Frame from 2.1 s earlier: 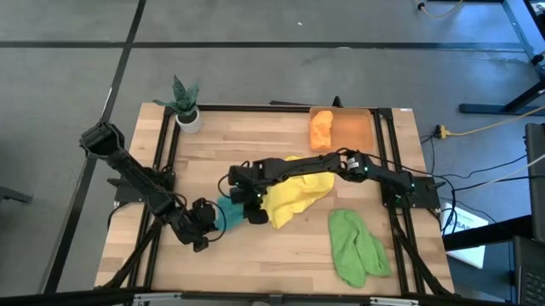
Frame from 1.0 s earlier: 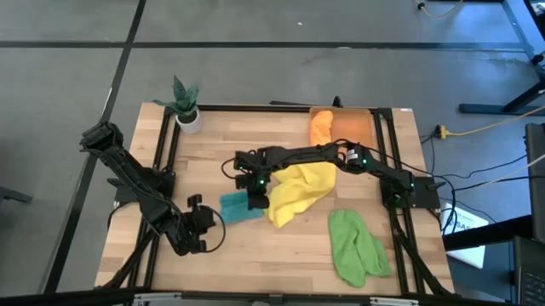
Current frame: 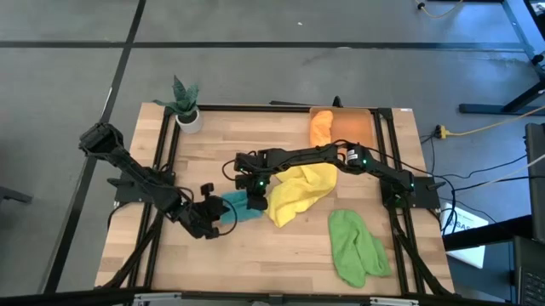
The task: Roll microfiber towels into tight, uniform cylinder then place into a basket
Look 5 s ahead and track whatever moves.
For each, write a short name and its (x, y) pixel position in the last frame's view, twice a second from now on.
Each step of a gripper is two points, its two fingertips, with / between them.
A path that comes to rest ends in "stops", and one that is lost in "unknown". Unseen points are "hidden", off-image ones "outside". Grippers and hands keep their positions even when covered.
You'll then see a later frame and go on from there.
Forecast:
teal towel: (241, 207) (240, 206) (239, 205) (238, 205) (237, 206) (237, 206) (236, 205) (234, 204) (233, 204) stops
robot's right gripper: (248, 209)/(248, 209) (247, 209)/(247, 209) (244, 209)/(244, 207) (237, 206)/(236, 201) (237, 223)/(234, 217) (246, 229)/(242, 222) (243, 225)/(240, 218) (243, 217)/(240, 209) (241, 216)/(238, 209) (246, 216)/(242, 210) (242, 211)/(238, 205)

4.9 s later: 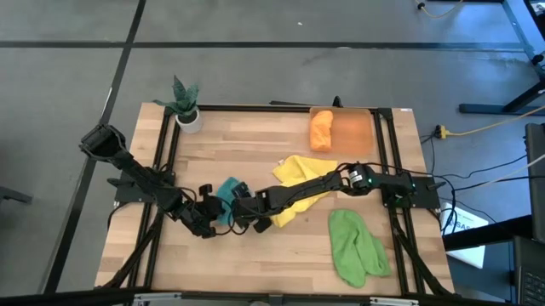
teal towel: (232, 201) (230, 201) (230, 202) (233, 204) (235, 205) (238, 206) (242, 206) (246, 206) (251, 207) (258, 206) (258, 205)
robot's left gripper: (225, 211)/(225, 212) (224, 213)/(224, 213) (225, 213)/(225, 213) (224, 213)/(225, 213) (222, 211)/(222, 212) (217, 210)/(217, 210) (216, 220)/(216, 220) (214, 225)/(214, 225) (214, 225)/(214, 225) (215, 224)/(215, 224) (229, 209)/(229, 209)
robot's right gripper: (243, 211)/(239, 205) (237, 214)/(233, 207) (236, 215)/(232, 209) (235, 214)/(234, 213) (237, 214)/(237, 214) (248, 225)/(248, 225) (244, 218)/(244, 217) (247, 212)/(247, 212) (254, 213)/(254, 213) (262, 212)/(262, 212) (258, 210)/(258, 210)

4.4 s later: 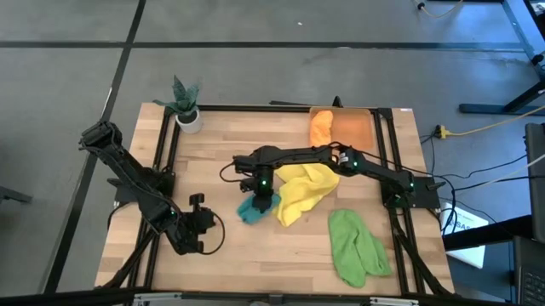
robot's left gripper: (215, 224)/(215, 224) (225, 210)/(225, 210) (242, 212)/(242, 212) (248, 209)/(248, 210) (246, 212)/(246, 212) (245, 211)/(245, 212) (245, 211)/(245, 211) (244, 211)/(244, 211) (242, 214)/(241, 214) (235, 219)/(235, 219) (219, 218)/(219, 218)
robot's right gripper: (262, 213)/(262, 213) (258, 210)/(258, 210) (258, 210)/(258, 210) (258, 210)/(258, 210) (255, 210)/(255, 209) (254, 210)/(254, 207) (250, 197)/(251, 193) (259, 190)/(258, 184) (266, 201)/(265, 195) (265, 212)/(263, 206) (258, 214)/(256, 207)

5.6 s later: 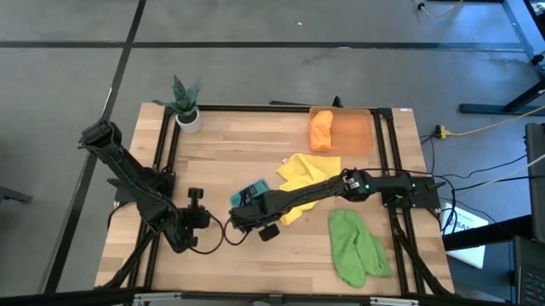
teal towel: (251, 196) (251, 196) (250, 197) (249, 199) (248, 203) (248, 217) (251, 232) (252, 230) (252, 222) (251, 214) (251, 211)
yellow towel: (305, 186) (305, 186) (305, 187) (304, 187) (303, 190) (299, 194) stops
robot's left gripper: (211, 215)/(211, 215) (210, 213)/(209, 213) (210, 213)/(210, 213) (210, 212)/(210, 213) (210, 213)/(210, 213) (210, 213)/(210, 213) (209, 213)/(209, 214) (209, 213)/(209, 214) (220, 213)/(220, 214) (234, 216)/(234, 217) (237, 216)/(237, 216)
robot's right gripper: (254, 217)/(251, 211) (258, 215)/(256, 209) (259, 216)/(257, 210) (255, 213)/(255, 212) (254, 219)/(253, 219) (254, 228)/(254, 227) (258, 242)/(257, 242) (253, 232)/(253, 232) (251, 219)/(251, 219) stops

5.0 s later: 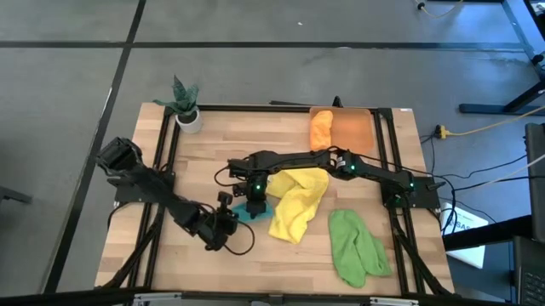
robot's left gripper: (237, 216)/(237, 216) (238, 219)/(238, 219) (237, 221)/(237, 222) (235, 221)/(235, 222) (235, 221)/(235, 221) (235, 221)/(235, 221) (234, 221)/(234, 222) (232, 220)/(232, 220) (221, 214)/(221, 214) (212, 208)/(212, 208) (210, 212)/(210, 213)
robot's right gripper: (252, 219)/(252, 219) (251, 219)/(251, 218) (248, 216)/(249, 212) (262, 219)/(260, 213) (257, 229)/(255, 223) (256, 236)/(253, 230) (252, 219)/(249, 212) (250, 213)/(248, 207) stops

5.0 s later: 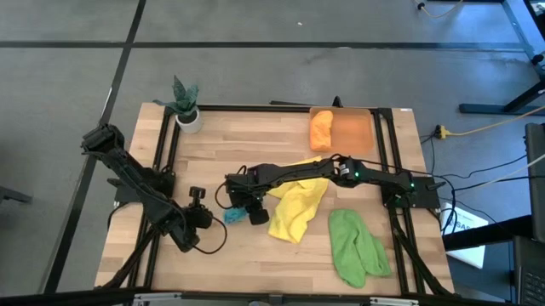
teal towel: (241, 211) (240, 211) (235, 207) (235, 203) (238, 195) (248, 177) (261, 153) (274, 128) (293, 121) (317, 125) (341, 130)
robot's left gripper: (210, 212)/(210, 213) (210, 213)/(210, 213) (210, 213)/(210, 213) (210, 213)/(210, 213) (210, 213)/(210, 213) (210, 213)/(210, 213) (210, 213)/(210, 213) (212, 210)/(212, 210) (221, 194)/(221, 194) (236, 187)/(236, 187) (237, 187)/(237, 187)
robot's right gripper: (248, 212)/(247, 207) (249, 214)/(246, 206) (246, 212)/(243, 201) (245, 204)/(243, 198) (245, 195)/(245, 194) (254, 180)/(254, 180) (263, 161)/(263, 160) (285, 133)/(285, 133) (318, 117)/(318, 116) (354, 122)/(355, 121) (344, 126)/(344, 126)

